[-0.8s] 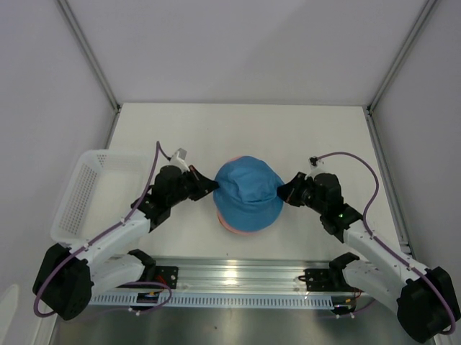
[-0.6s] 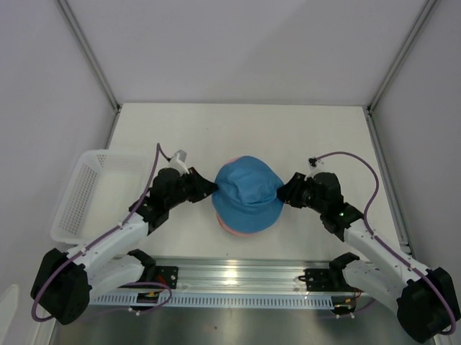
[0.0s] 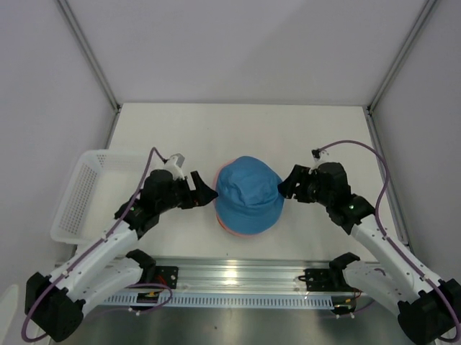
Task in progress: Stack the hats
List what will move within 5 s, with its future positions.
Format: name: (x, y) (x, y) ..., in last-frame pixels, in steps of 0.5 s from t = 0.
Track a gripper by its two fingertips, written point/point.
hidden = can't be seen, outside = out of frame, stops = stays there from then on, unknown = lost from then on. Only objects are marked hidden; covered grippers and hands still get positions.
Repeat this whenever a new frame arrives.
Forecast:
blue bucket hat: (249, 195) (249, 195) (249, 195) (249, 195) (249, 194) (246, 194) (243, 194) (241, 193) stops
robot's left gripper: (199, 197)/(216, 194) (205, 209)/(211, 201) (217, 210)/(220, 204) (217, 209)/(220, 203) (220, 205)/(221, 205) (214, 208)/(214, 208) stops
robot's right gripper: (277, 187)/(292, 189) (290, 181)/(299, 189) (283, 175)/(292, 183) (278, 175)/(286, 182) (280, 177)/(285, 181) (280, 183)/(280, 183) (278, 186)/(284, 190) (277, 168)/(285, 172) (268, 177)/(270, 177) (266, 181)/(266, 181) (264, 181)/(264, 181)

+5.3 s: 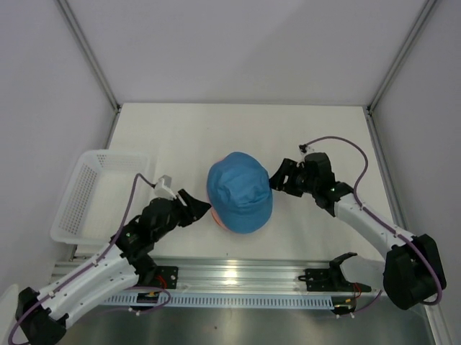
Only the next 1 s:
robot's left gripper: (200, 209)/(209, 205) (163, 171)/(188, 165) (152, 156)/(179, 151)
robot's right gripper: (266, 183)/(279, 187) (280, 148)/(304, 149) (300, 137)/(327, 138)

